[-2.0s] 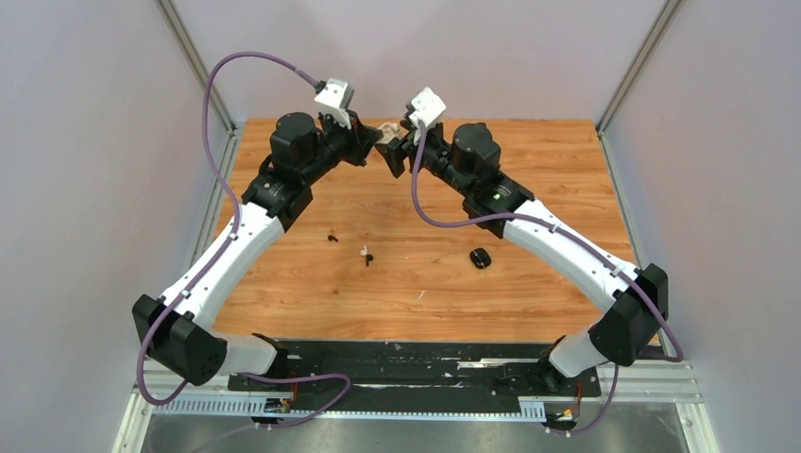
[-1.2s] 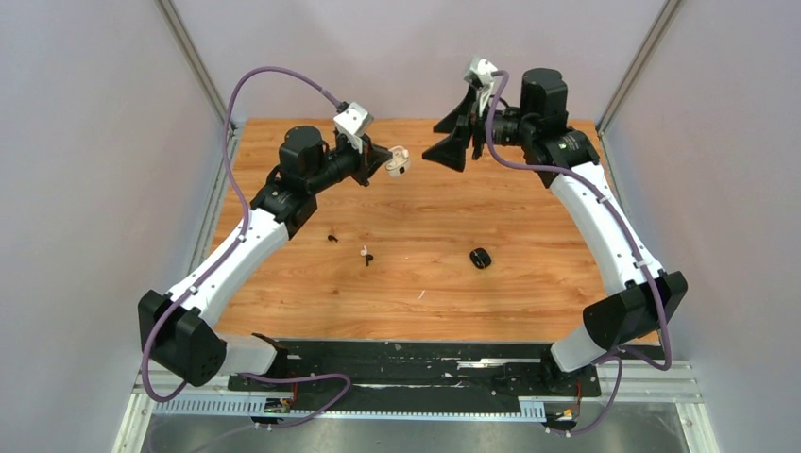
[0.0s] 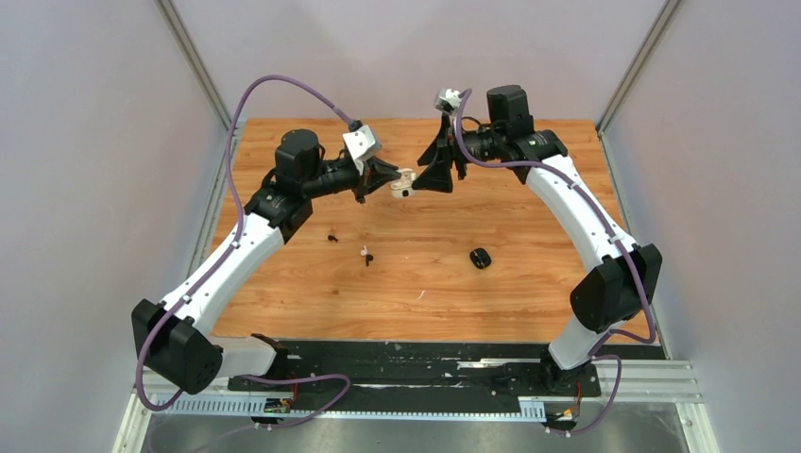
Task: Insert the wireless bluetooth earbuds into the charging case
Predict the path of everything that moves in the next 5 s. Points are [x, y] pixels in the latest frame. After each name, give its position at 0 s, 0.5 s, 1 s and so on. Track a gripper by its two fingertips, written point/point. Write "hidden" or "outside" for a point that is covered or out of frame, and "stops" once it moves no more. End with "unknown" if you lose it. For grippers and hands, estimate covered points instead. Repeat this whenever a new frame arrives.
white charging case: [403, 184] [404, 186] [404, 189] [405, 188] [405, 187] [399, 181] [348, 174] [302, 176] [290, 181] [295, 182] [307, 180]
robot's left gripper: [400, 173]/[400, 173] [402, 177]/[402, 177] [402, 178]/[402, 178] [404, 176]/[404, 176] [404, 175]/[404, 175] [400, 172]/[400, 172] [346, 164]/[346, 164] [284, 167]/[284, 167] [279, 174]/[279, 174] [282, 177]/[282, 177] [296, 174]/[296, 174]
robot's right gripper: [413, 185]/[418, 163] [415, 186]/[417, 165] [411, 186]/[413, 166] [407, 183]/[409, 162] [397, 184]/[401, 164] [405, 157]/[407, 133] [409, 198]/[413, 180] [363, 247]/[378, 232] [353, 253]/[365, 243] [362, 250]/[369, 243] [385, 251]/[386, 247]

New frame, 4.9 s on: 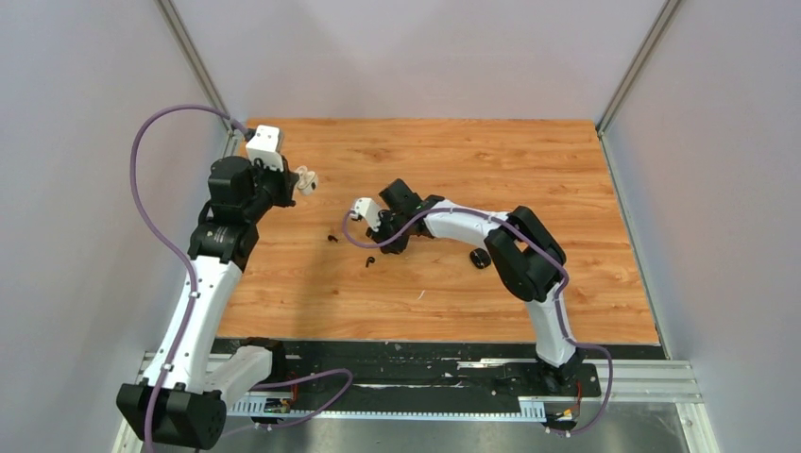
white charging case: [305, 180] [315, 176] [321, 171] [319, 170] [318, 169] [318, 169] [323, 171] [337, 171] [352, 162] [329, 163] [307, 172]
white earbud: hidden hidden [412, 255] [412, 255] [412, 255] [409, 254] [411, 240] [393, 210] [363, 192] hidden hidden
robot's left gripper: [295, 174]/[295, 174] [307, 166]/[307, 166] [311, 166]/[311, 166] [308, 163]/[308, 163] [306, 162]/[306, 162] [307, 162]/[307, 162] [310, 163]/[310, 163] [342, 167]/[342, 167] [350, 155]/[350, 155] [311, 154]/[311, 154] [291, 165]/[291, 165]
robot's right gripper: [385, 251]/[386, 247] [412, 265]/[408, 248] [412, 239]/[423, 227] [416, 255]/[427, 250] [412, 256]/[420, 252] [412, 255]/[417, 251] [416, 244]/[417, 243] [409, 162]/[410, 160] [402, 142]/[403, 140] [392, 172]/[399, 163] [361, 197]/[368, 186]

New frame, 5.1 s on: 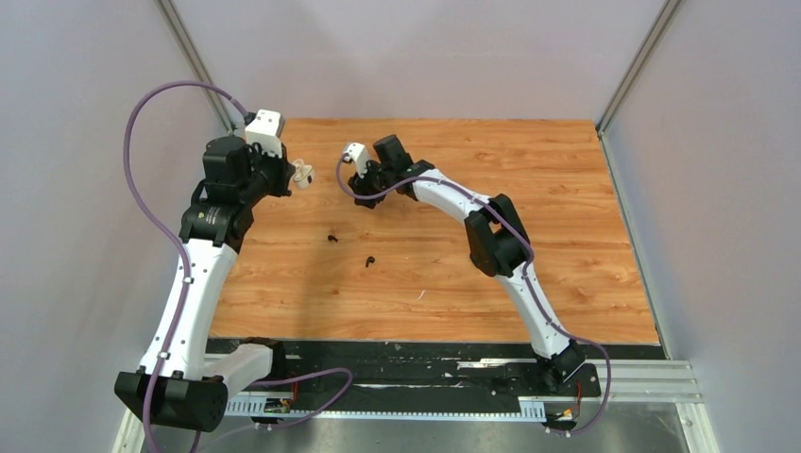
white charging case: [302, 174] [305, 179] [305, 179] [308, 180] [311, 182] [315, 181] [319, 181] stops
robot's left gripper: [291, 167]/[291, 167] [295, 172]/[295, 172] [295, 172]/[295, 172] [296, 172]/[296, 172] [302, 176]/[302, 176] [306, 174]/[306, 174] [308, 174]/[308, 174] stops
robot's right gripper: [358, 201]/[365, 190] [355, 198]/[360, 188] [355, 196]/[358, 191] [365, 206]/[366, 202] [405, 248]/[405, 244] [435, 263]/[433, 259] [447, 268]/[437, 257] [435, 247]/[442, 238] [434, 261]/[445, 258] [439, 264]/[442, 263] [434, 269]/[434, 266]

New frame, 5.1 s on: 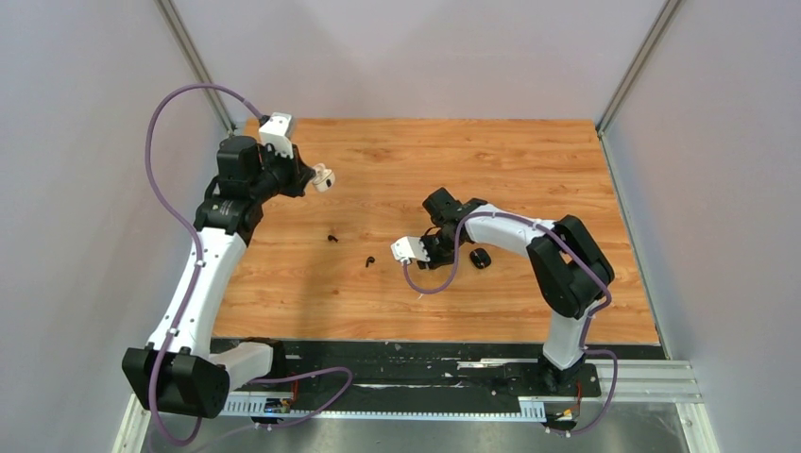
white charging case: [323, 178] [322, 177] [323, 177] [324, 178] [324, 178] [324, 178] [339, 173] [365, 165] [380, 158] stops
white earbud: hidden hidden hidden [422, 260] [422, 260] [422, 260] [414, 230] [400, 177] [386, 154] [379, 154] hidden
robot's left gripper: [312, 171]/[312, 171] [311, 170]/[311, 170] [313, 170]/[313, 170] [313, 170]/[313, 170] [313, 171]/[313, 171] [312, 171]/[312, 171] [313, 170]/[313, 170] [351, 162]/[351, 162] [374, 150]/[374, 150] [374, 148]/[374, 148] [372, 155]/[372, 155]
robot's right gripper: [432, 268]/[431, 264] [429, 267]/[428, 250] [424, 264]/[439, 256] [426, 264]/[436, 260] [425, 263]/[435, 258] [423, 260]/[432, 255] [426, 257]/[428, 256] [419, 137]/[420, 134] [388, 156]/[388, 154] [376, 163]/[376, 161] [374, 153]/[375, 151]

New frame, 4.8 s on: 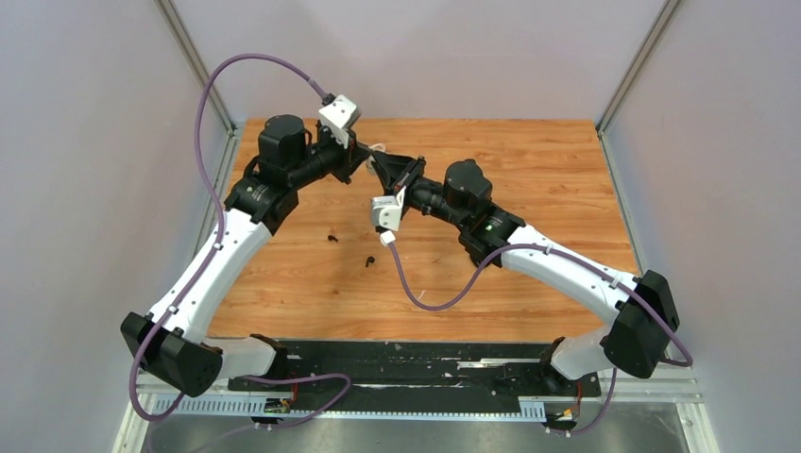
white charging case: [377, 158] [377, 161] [377, 164] [377, 166] [378, 168] [377, 168] [379, 169] [381, 172] [384, 172] [396, 169] [402, 170]
robot's left gripper: [372, 150]/[372, 150] [372, 156]/[372, 156] [373, 155]/[373, 155] [373, 159]/[373, 159] [373, 159]/[373, 159] [373, 161]/[373, 161] [376, 162]/[376, 162] [376, 164]/[376, 164] [377, 165]/[377, 165] [392, 158]/[392, 158] [399, 160]/[399, 160]
robot's right gripper: [373, 159]/[374, 157] [374, 156]/[374, 153] [375, 160]/[375, 158] [374, 165]/[374, 163] [374, 171]/[374, 169] [375, 175]/[374, 163] [376, 176]/[375, 161] [379, 182]/[378, 165] [405, 168]/[413, 140] [417, 191]/[418, 173] [411, 192]/[409, 175]

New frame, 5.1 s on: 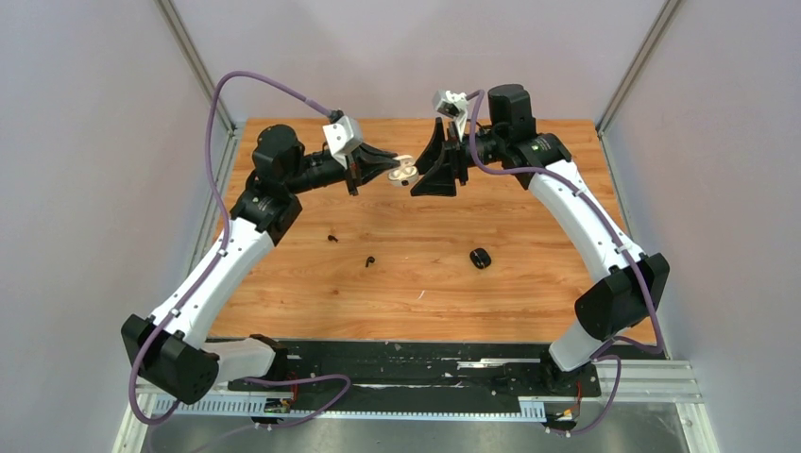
white charging case: [403, 170] [404, 171] [402, 172] [400, 169] [411, 170] [458, 185] [469, 211] [470, 223] [471, 226] [471, 226] hidden
black charging case: [481, 258] [481, 258] [481, 258] [481, 258] [481, 258] [481, 258] [481, 258] [481, 258] [480, 258] [469, 264] [462, 268]
robot's left gripper: [399, 160]/[399, 160] [400, 159]/[400, 159] [387, 133]/[401, 160] [395, 150]/[404, 168] [400, 162]/[404, 181] [382, 150]/[393, 175] [369, 191]/[385, 209] stops
robot's right gripper: [411, 191]/[409, 174] [407, 182]/[407, 178] [406, 184]/[406, 179] [404, 181]/[404, 176] [402, 180]/[403, 175] [453, 185]/[455, 184] [466, 221]/[470, 223] [466, 227]/[477, 234] [498, 227]/[512, 231] [477, 258]/[492, 252] [457, 271]/[466, 263]

